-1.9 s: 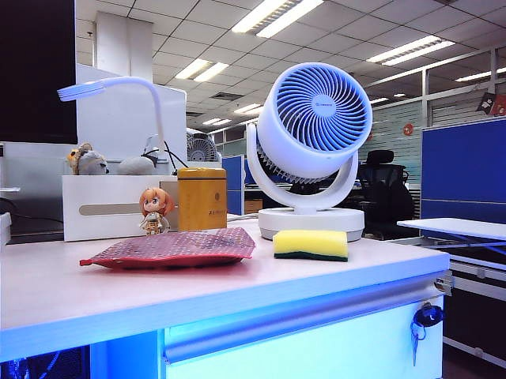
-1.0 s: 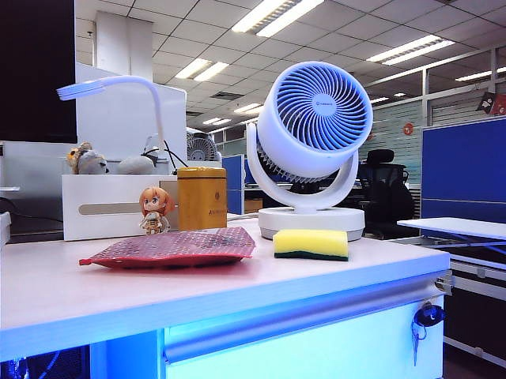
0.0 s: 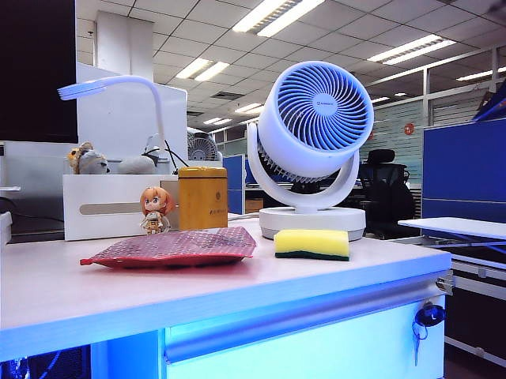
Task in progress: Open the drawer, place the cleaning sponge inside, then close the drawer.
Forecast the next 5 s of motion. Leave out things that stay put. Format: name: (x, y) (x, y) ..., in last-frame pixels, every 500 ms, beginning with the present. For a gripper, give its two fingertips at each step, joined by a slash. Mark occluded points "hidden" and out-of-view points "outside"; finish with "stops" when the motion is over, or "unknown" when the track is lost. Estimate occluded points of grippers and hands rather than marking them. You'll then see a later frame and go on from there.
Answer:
white drawer: (304, 336) (304, 336) (304, 336) (304, 336) (304, 336) (304, 336) (304, 336) (304, 336) (300, 336) (315, 338) (332, 340)
robot's right gripper: (478, 115)/(480, 118) (441, 211)/(442, 214) (429, 241)/(430, 244) (415, 218)/(443, 281) (396, 232)/(424, 297) (381, 237)/(403, 298) (371, 252)/(394, 312) (364, 233)/(382, 288) (359, 228)/(373, 283) (380, 232)/(392, 292) (431, 237)/(444, 306)

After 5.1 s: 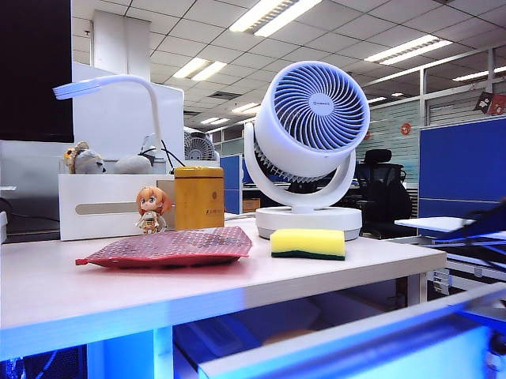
white drawer: (336, 340) (342, 342) (342, 342) (342, 342) (342, 342) (342, 342) (342, 342) (342, 342) (342, 342) (345, 344) (350, 349)
robot's right gripper: (440, 239)/(454, 309) outside outside outside (494, 16)/outside (381, 1)/(420, 45) (386, 57)/(387, 57) (415, 214)/(418, 215) (426, 304)/(429, 304) (436, 326)/(440, 326) (427, 297)/(430, 297)

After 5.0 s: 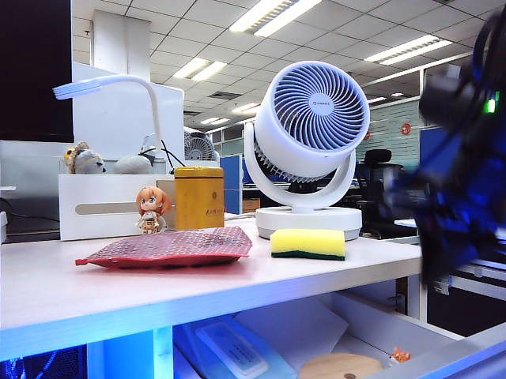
yellow and green sponge: (309, 245) (309, 245) (309, 245) (309, 245) (311, 245) (316, 244) (321, 243) (344, 233) (389, 224) (424, 260) (430, 301)
robot's right gripper: (425, 290)/(428, 290) (347, 146)/(380, 151) (310, 172)/(349, 174) (293, 211)/(330, 211) (294, 236)/(330, 233) (304, 247)/(339, 236) (317, 245)/(328, 241) (337, 223)/(339, 222) (380, 193)/(384, 193) (429, 269)/(433, 269) (423, 305)/(427, 305)

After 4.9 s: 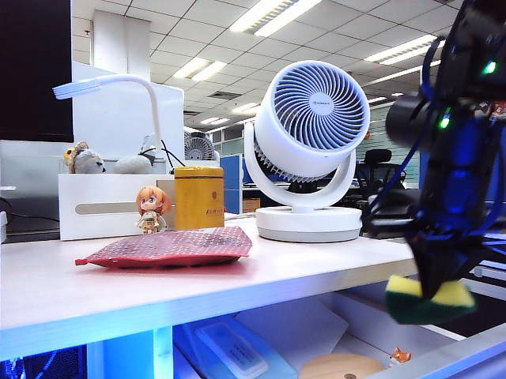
white drawer: (350, 349) (350, 349) (350, 349) (350, 349) (350, 349) (350, 349) (348, 347) (343, 344) (339, 342) (335, 340) (329, 339)
robot's right gripper: (428, 300)/(432, 299) (423, 327)/(451, 325) (404, 299)/(444, 296) (465, 249)/(469, 249) outside outside outside (482, 344)/(486, 345) (462, 326)/(466, 327) (445, 330)/(449, 330) (424, 316)/(428, 317)

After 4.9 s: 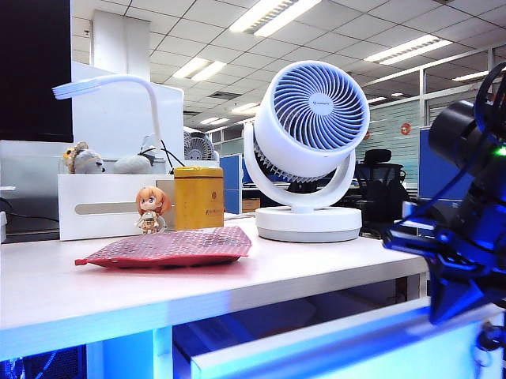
white drawer: (332, 340) (322, 338) (312, 337) (304, 336) stops
robot's left gripper: outside outside outside outside outside outside outside outside outside (31, 115)/(31, 115) outside
robot's right gripper: (430, 321)/(434, 321) (412, 301)/(416, 302) (398, 287)/(401, 288) (379, 295)/(382, 296) (372, 290)/(374, 291) (372, 231)/(374, 232) (404, 75)/(407, 76) outside outside outside outside

